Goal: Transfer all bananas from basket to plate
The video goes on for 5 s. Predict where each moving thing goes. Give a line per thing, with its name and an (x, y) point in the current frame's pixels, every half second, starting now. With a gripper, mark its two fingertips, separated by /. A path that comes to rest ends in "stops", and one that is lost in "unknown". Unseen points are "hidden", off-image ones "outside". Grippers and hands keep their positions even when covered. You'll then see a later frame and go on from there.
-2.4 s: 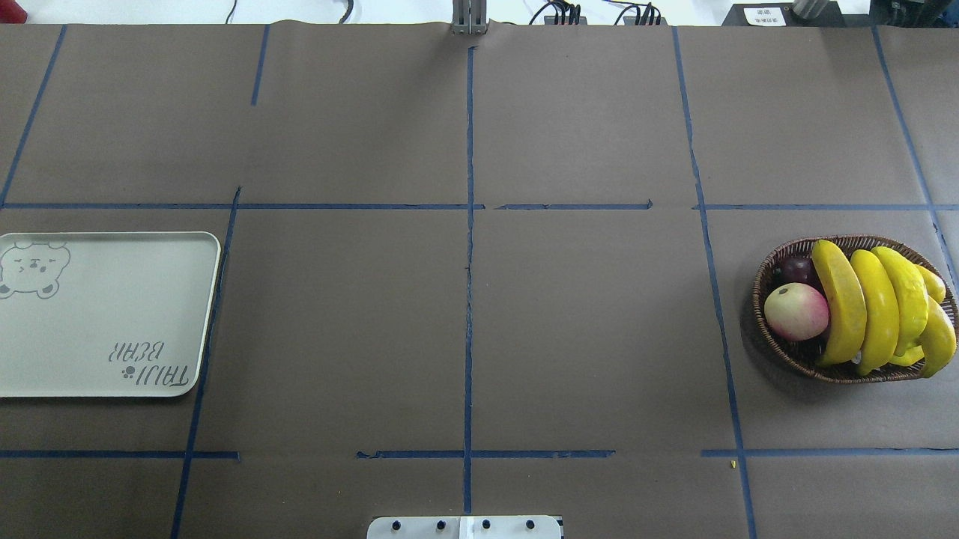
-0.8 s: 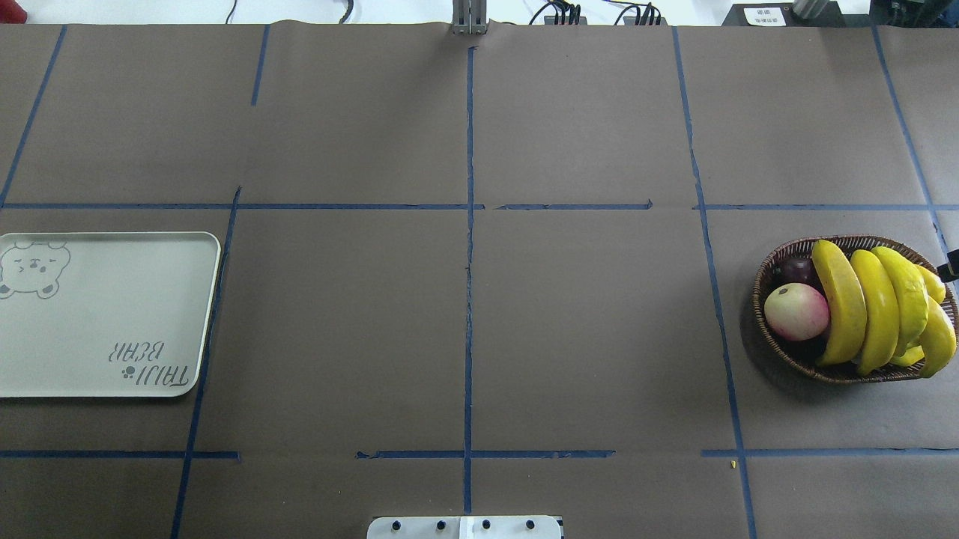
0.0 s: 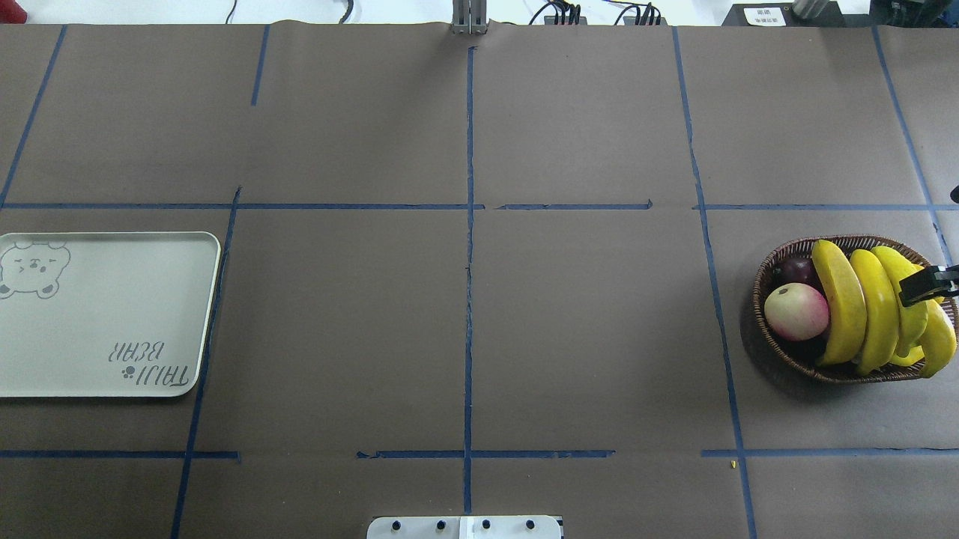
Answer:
yellow banana: (905, 298) (902, 299) (905, 299) (909, 297) (917, 296) (921, 296) (922, 283) (924, 252) (913, 228) (914, 241) (923, 248)
yellow banana: (932, 325) (935, 328) (938, 328) (938, 326) (939, 323) (940, 321) (934, 306) (922, 272) (898, 243) (900, 257) (912, 266)
robot's right gripper: (901, 302)/outside (898, 300)/(954, 293) (895, 298)/(947, 291) (897, 304)/(946, 297) (903, 310)/(946, 301) (906, 310)/(940, 302) (927, 290)/(954, 284) (947, 256)/outside (901, 237)/(925, 232) (864, 242)/(886, 235) (941, 271)/outside

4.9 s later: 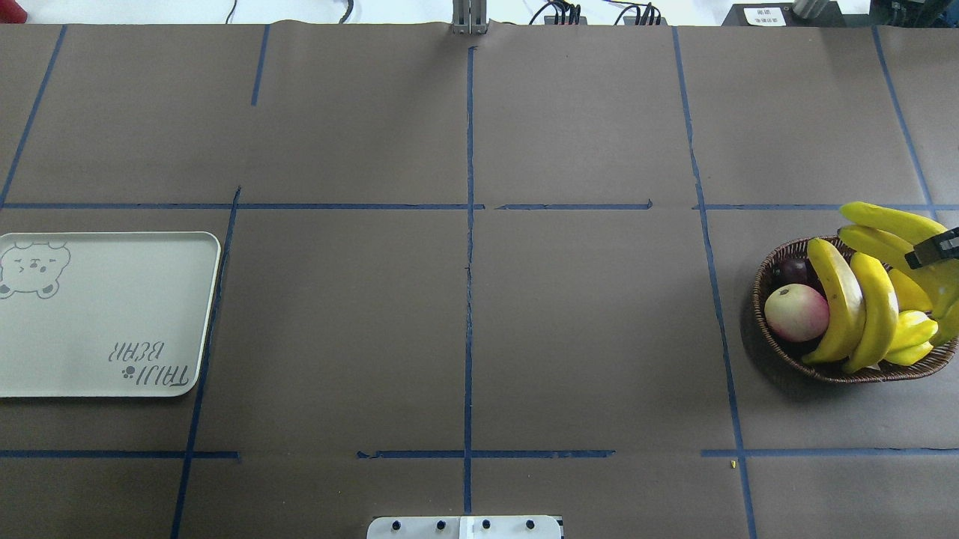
yellow banana: (919, 252) (938, 238) (945, 234) (944, 236) (942, 237) (938, 237) (933, 250) (835, 242) (733, 244) (634, 250) (539, 269)
yellow banana: (905, 268) (931, 262) (941, 266) (941, 278) (927, 289) (910, 298) stops
robot's left gripper: outside outside outside outside outside outside outside outside outside (82, 182)/(139, 177) (183, 216)/(240, 187)
robot's right gripper: (921, 265)/(946, 258) outside outside (949, 276)/outside (946, 276)/outside (945, 277)/outside (934, 272)/outside (817, 257)/(841, 255) (711, 259)/(732, 255) (613, 270)/(633, 264) (529, 286)/(551, 278)

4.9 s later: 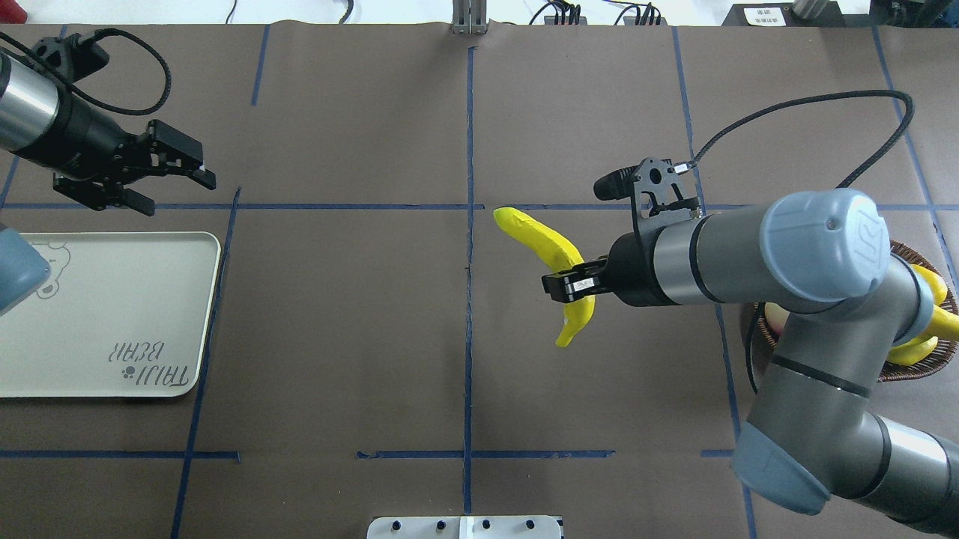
yellow banana: (556, 266) (493, 275) (455, 280) (434, 284) (429, 291) (425, 296) (411, 296) (336, 294) (222, 294) (66, 295) (16, 299)
robot's left gripper: (155, 207)/(212, 184) (276, 233)/(329, 186) (341, 245)/(385, 188) (383, 273)/(426, 219) (395, 275)/(433, 228) (410, 262)/(425, 244) (401, 260)/(416, 242) (318, 258)/(332, 243) (187, 256)/(202, 243) (54, 255)/(72, 244) (2, 265)/(20, 254)
robot's right gripper: (546, 283)/(567, 276) (479, 295)/(503, 289) (441, 296)/(467, 293) (417, 301)/(443, 299) (411, 308)/(437, 305) (402, 307)/(435, 304) (403, 306)/(468, 301) (491, 275)/(553, 278) (593, 258)/(654, 267) (684, 267)/(743, 266) (728, 275)/(787, 269)

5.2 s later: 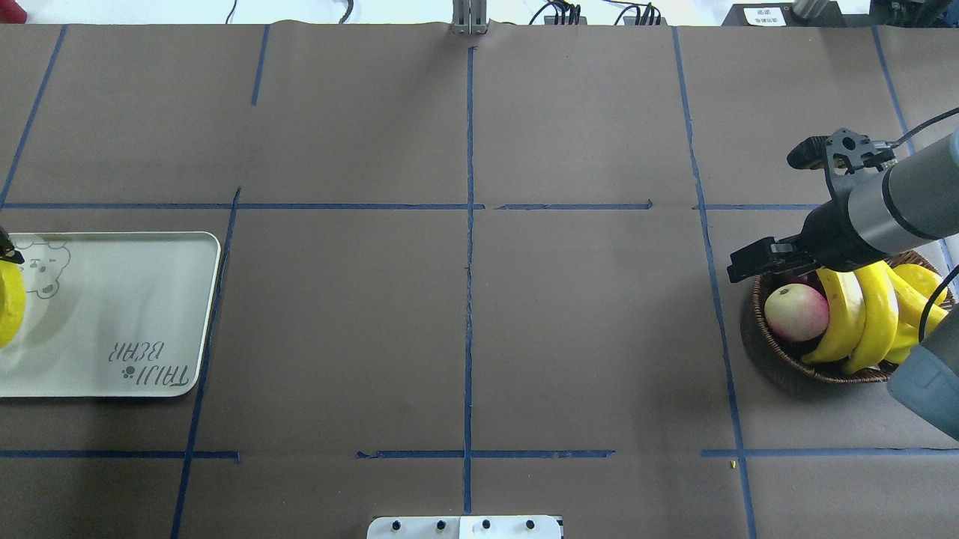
yellow banana: (914, 301) (914, 301) (914, 301) (914, 301) (914, 301) (914, 301) (914, 301) (914, 300) (911, 298) (928, 268) (879, 244)
robot's left gripper: outside/(17, 258) outside/(21, 254) outside/(32, 222) outside/(39, 216) stops
robot's right gripper: (730, 276)/(788, 269) (733, 277)/(792, 271) (771, 296)/(829, 284) (880, 320)/(932, 292) (930, 331)/outside (931, 335)/(958, 289) (922, 341)/(944, 299) (920, 347)/(939, 310) (922, 340)/(932, 320) (943, 323)/(954, 303) (958, 276)/outside

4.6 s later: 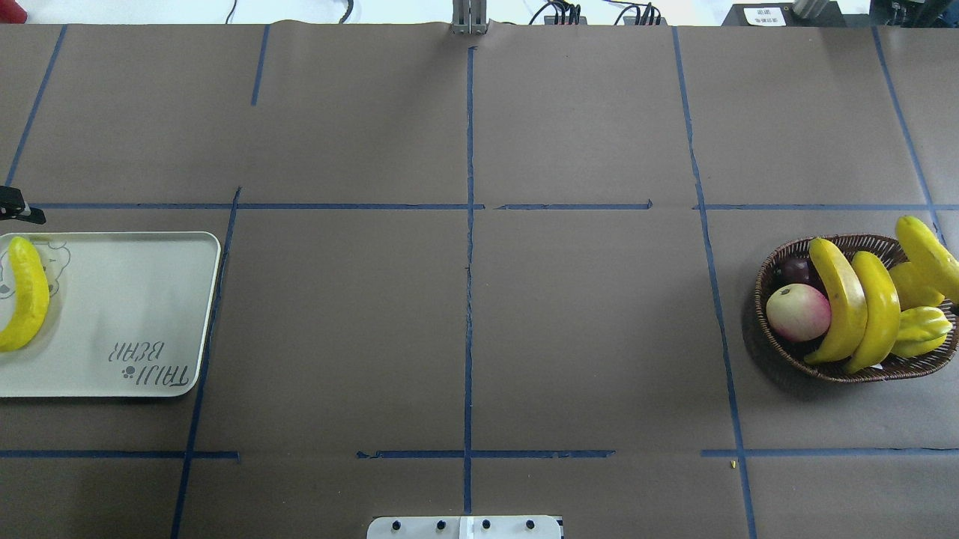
yellow banana: (932, 262) (866, 240) (800, 218) (734, 196) (618, 229) (547, 241) (487, 249) (432, 249) (416, 250) stops
robot's left gripper: outside/(40, 218) outside/(42, 216) (33, 241)/(78, 216) (116, 219)/(158, 199) (185, 221)/(227, 201) (254, 221)/(301, 201) (314, 218)/(368, 197) (356, 222)/(412, 202) (374, 237)/(427, 219) (393, 243)/(420, 234) (389, 245)/(412, 238)
robot's right gripper: (952, 315)/outside (952, 266)/outside (838, 236)/(849, 214) (715, 244)/(726, 223) (619, 270)/(632, 248) (548, 289)/(562, 265) (505, 302)/(518, 276) (458, 305)/(470, 279) (442, 300)/(453, 273) stops

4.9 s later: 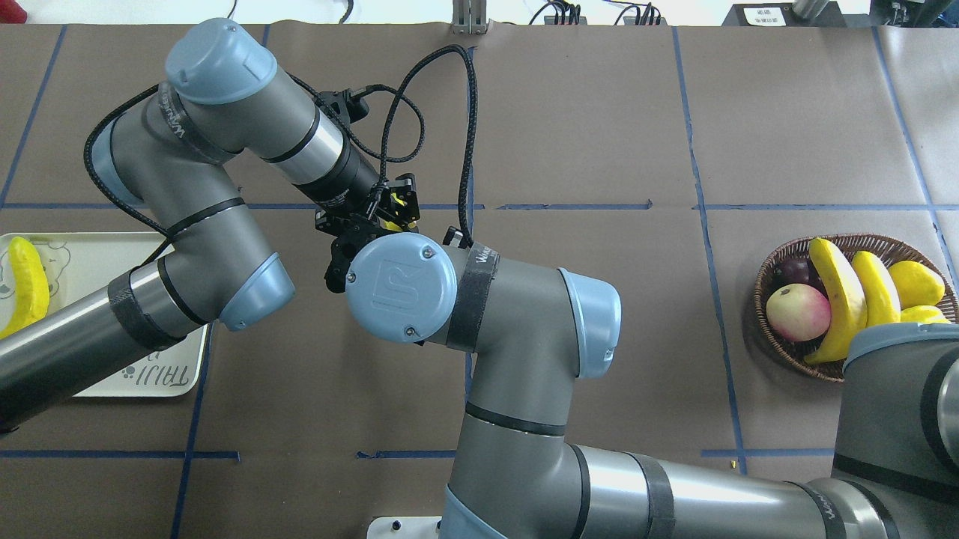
yellow banana: (412, 250) (409, 250) (395, 250) (344, 249) (249, 244) (104, 244) (36, 255) (27, 272) (54, 285) (66, 289) (66, 289)
robot's left gripper: (391, 245)/(414, 237) (388, 245)/(407, 238) (381, 243)/(400, 237) (326, 231)/(344, 224) (232, 213)/(250, 210) (94, 213)/(111, 215) (24, 221)/(39, 227) (19, 241)/(34, 247) (27, 248)/(56, 258) (26, 230)/(73, 245) (33, 221)/(84, 233)
robot's right gripper: (438, 300)/(450, 273) (427, 317)/(454, 256) (426, 317)/(454, 255) (459, 312)/(492, 251) (539, 296)/(578, 242) (606, 278)/(653, 235) (666, 285)/(715, 246) (673, 287)/(722, 249) (676, 289)/(726, 251) (720, 312)/(770, 274) (787, 335)/(843, 299)

